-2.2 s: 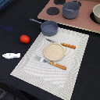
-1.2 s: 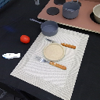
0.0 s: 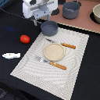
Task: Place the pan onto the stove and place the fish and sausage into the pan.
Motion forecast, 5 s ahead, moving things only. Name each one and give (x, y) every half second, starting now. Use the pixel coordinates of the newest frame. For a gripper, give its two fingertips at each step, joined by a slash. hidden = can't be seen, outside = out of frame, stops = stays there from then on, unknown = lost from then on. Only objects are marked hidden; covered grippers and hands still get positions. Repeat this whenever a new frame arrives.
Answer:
gray pan with long handle: (49, 28) (49, 28) (49, 28) (49, 28) (49, 28) (49, 28) (50, 29) (50, 24) (50, 15) (51, 7) (52, 3)
gripper: (37, 22)/(48, 18) (36, 26)/(47, 23) (36, 30)/(47, 26) (36, 32)/(46, 28) (37, 31)/(45, 29) (41, 31)/(42, 30) (42, 29)/(42, 29) (41, 22)/(41, 22) (38, 14)/(38, 14) (41, 5)/(41, 5) (44, 3)/(44, 3)

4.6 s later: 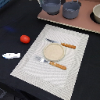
gray pan with long handle: (51, 5) (52, 3) (53, 3) (54, 3) (54, 6) (54, 7) stops
gripper: (42, 4)/(42, 4) (44, 3)/(44, 3) (45, 2)/(45, 2) (47, 4)/(47, 4) (47, 6)/(48, 6) (47, 8)/(48, 8) (45, 9)/(50, 8) (43, 0)/outside outside (34, 7)/(47, 4) (25, 15)/(39, 13)

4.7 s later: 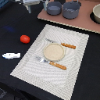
gripper: (31, 10)/(44, 8) (21, 19)/(35, 17) (10, 28)/(26, 24) (2, 36)/(17, 29) (1, 42)/(13, 33) (5, 46)/(14, 36) (6, 49)/(12, 38) (8, 51)/(14, 40) (10, 55)/(15, 44) (12, 58)/(16, 47) (13, 59)/(17, 48)

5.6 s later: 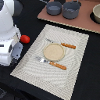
white and blue toy fish: hidden hidden (11, 56) (14, 48) (22, 33) (34, 19) (43, 9) (47, 3) (49, 1) (52, 0) (54, 0)
gripper: (12, 60)/(17, 48) (13, 57)/(15, 52) (13, 56)/(14, 53) (16, 47)/(18, 44) (26, 29)/(27, 27) (38, 18)/(38, 16) (46, 9)/(46, 7) (51, 2)/(50, 0) outside outside outside

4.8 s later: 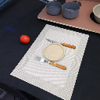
white and blue toy fish: (53, 0) (55, 1) (55, 7) (54, 9) stops
gripper: outside outside (58, 1)/outside (59, 3)/outside (56, 5)/outside (51, 11)/(57, 5) (44, 18)/(53, 12) (35, 25)/(46, 19) (27, 30)/(39, 25) (23, 32)/(35, 27) (20, 36)/(31, 29)

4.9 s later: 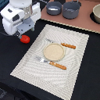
red oval toy sausage: (25, 39) (25, 39) (25, 39) (25, 39) (25, 39) (26, 39) (28, 34) (33, 19) (41, 6) (49, 1) (54, 0)
gripper: (21, 35)/(31, 28) (21, 38)/(31, 30) (23, 41)/(31, 34) (21, 42)/(29, 35) (20, 42)/(28, 35) (22, 41)/(27, 37) (24, 36)/(29, 31) (28, 18)/(33, 14) (38, 8)/(41, 4) (47, 2)/outside outside

